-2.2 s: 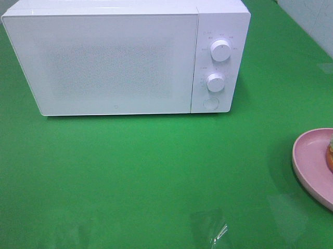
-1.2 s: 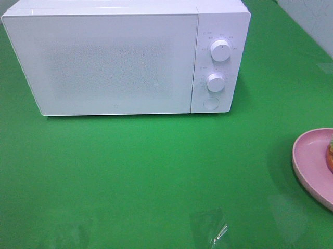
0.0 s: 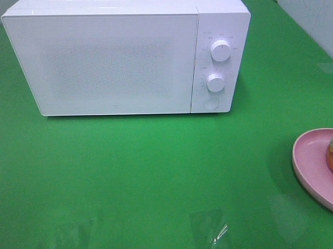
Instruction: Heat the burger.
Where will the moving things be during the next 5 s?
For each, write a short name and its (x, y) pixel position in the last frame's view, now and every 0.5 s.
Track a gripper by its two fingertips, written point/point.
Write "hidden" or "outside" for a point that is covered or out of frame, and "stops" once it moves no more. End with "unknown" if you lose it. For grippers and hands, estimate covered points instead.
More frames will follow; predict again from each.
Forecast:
black robot gripper: outside outside (330, 32)/(332, 33) (296, 44)/(300, 44) (254, 69)/(258, 69) (224, 91)/(228, 91) (210, 97)/(214, 96) (212, 98)/(216, 94) (217, 108)/(220, 104) (223, 117)/(224, 113) (223, 120)/(224, 116)

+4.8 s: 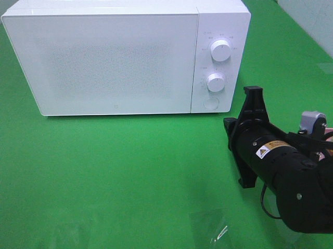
white microwave door: (107, 65) (107, 65) (107, 65) (107, 65) (107, 65) (107, 65) (107, 65) (106, 69) (92, 89) (71, 109) (62, 117)
black robot gripper: (226, 123)/(226, 119) (220, 115)/(220, 111) (215, 109)/(216, 105) (213, 107)/(214, 103) (212, 105)/(213, 101) (210, 105)/(211, 101) (209, 104)/(210, 100) (208, 103)/(209, 100) (208, 103)/(209, 99) (209, 102)/(210, 99) (210, 96)/(211, 93)

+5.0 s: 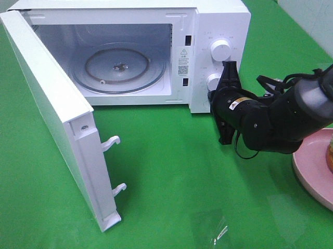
black robot gripper: (210, 96)/(211, 93) (206, 114)/(209, 111) (200, 93)/(206, 85) (252, 147)/(275, 135) (289, 160)/(314, 145) (303, 172)/(327, 154) (301, 182)/(323, 160) (298, 185)/(320, 163) (301, 185)/(322, 165) (306, 185)/(321, 170) (310, 186)/(319, 175)

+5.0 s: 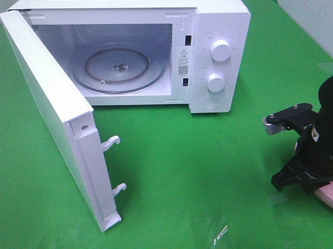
pink plate: (332, 167) (332, 157) (332, 151) (331, 149) (332, 155) (330, 161) (325, 163) (314, 160) (304, 153) (281, 153) (256, 154)
burger with lettuce: hidden hidden hidden (332, 122) hidden (332, 133) (329, 137) (309, 131) (300, 124) (274, 120) (246, 119)
black robot gripper: (310, 186)/(319, 175) (316, 180)/(323, 171) (322, 178)/(326, 170) (327, 180)/(331, 172) outside outside outside outside outside (315, 146)/(312, 133) (297, 146)/(294, 133)

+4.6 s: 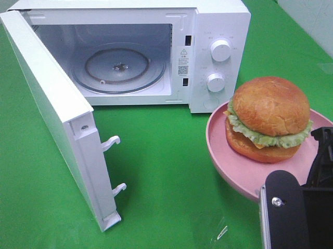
pink plate: (275, 154) (251, 154) (235, 153) (231, 149) (227, 146) (223, 146) (219, 146) (205, 138) (185, 124) (172, 118) (162, 117)
burger with lettuce: (268, 119) (240, 119) (220, 119) (213, 120) (206, 121) (203, 121) (200, 121) (188, 114) (170, 102) (158, 99) (147, 98)
black robot gripper: (315, 146)/(312, 133) (293, 146)/(289, 133) (277, 144)/(273, 132) (272, 140)/(268, 128) (266, 136)/(262, 125) (264, 132)/(259, 121) (261, 128)/(257, 117) (245, 119)/(241, 108) (220, 107)/(216, 97) (205, 103)/(202, 93) (191, 102)/(188, 92)

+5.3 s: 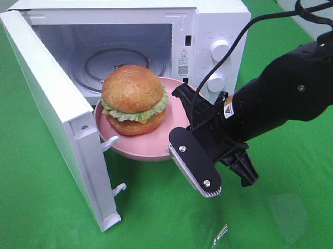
pink plate: (149, 118) (139, 108) (131, 101) (125, 98) (120, 90) (115, 83) (116, 77) (121, 72) (122, 71) (118, 72) (117, 71)
burger with lettuce: (134, 100) (122, 89) (112, 83) (107, 81) (106, 74) (104, 67) (106, 60) (112, 55) (112, 55) (109, 57) (108, 56)
black robot gripper: (176, 103)/(173, 93) (161, 92)/(157, 83) (148, 85)/(144, 76) (140, 82)/(136, 74) (135, 75)/(131, 67) (130, 68)/(127, 60) (130, 63)/(127, 55) (134, 58)/(132, 50) (135, 59)/(133, 47) (132, 65)/(130, 45) (132, 68)/(130, 41)

